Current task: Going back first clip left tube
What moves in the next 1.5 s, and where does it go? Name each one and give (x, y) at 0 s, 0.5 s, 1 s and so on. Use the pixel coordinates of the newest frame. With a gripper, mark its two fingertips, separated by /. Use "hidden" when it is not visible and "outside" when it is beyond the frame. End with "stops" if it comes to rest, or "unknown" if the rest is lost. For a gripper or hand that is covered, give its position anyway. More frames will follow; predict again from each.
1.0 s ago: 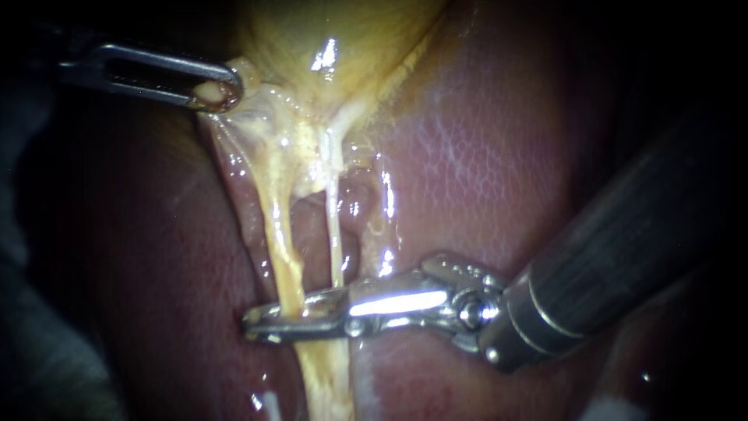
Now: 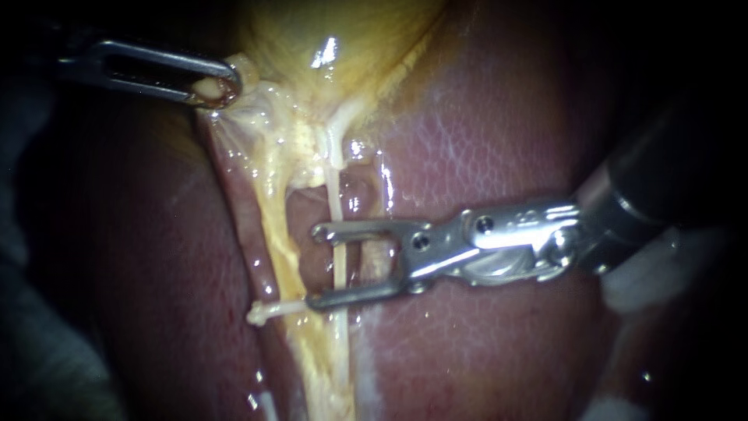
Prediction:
white surgical clip: (288, 309) (288, 309) (297, 313) (327, 327)
yellow gallbladder with tubes: (325, 101) (325, 101) (333, 105) (353, 117)
left gripper: (241, 81)/(235, 96) (238, 81)/(234, 96) (252, 92)/(247, 108) (307, 115)/(302, 129)
right gripper: (312, 233)/(309, 302) (431, 215)/(435, 296) (460, 208)/(465, 291) (460, 208)/(465, 291)

